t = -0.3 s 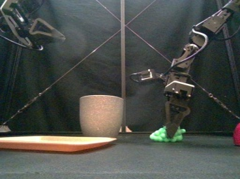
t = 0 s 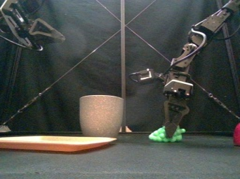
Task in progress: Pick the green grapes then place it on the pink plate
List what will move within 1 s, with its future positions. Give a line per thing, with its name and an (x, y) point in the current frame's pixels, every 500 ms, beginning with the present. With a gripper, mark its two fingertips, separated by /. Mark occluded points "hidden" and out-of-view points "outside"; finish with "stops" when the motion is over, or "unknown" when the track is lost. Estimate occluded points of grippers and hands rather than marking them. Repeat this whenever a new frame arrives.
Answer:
green grapes: (167, 135) (126, 99) (68, 118)
left gripper: (65, 39)/(62, 41) (65, 38)/(62, 40) (64, 44)/(61, 46)
right gripper: (170, 138)/(169, 135) (126, 100)/(129, 99) (64, 121)/(69, 119)

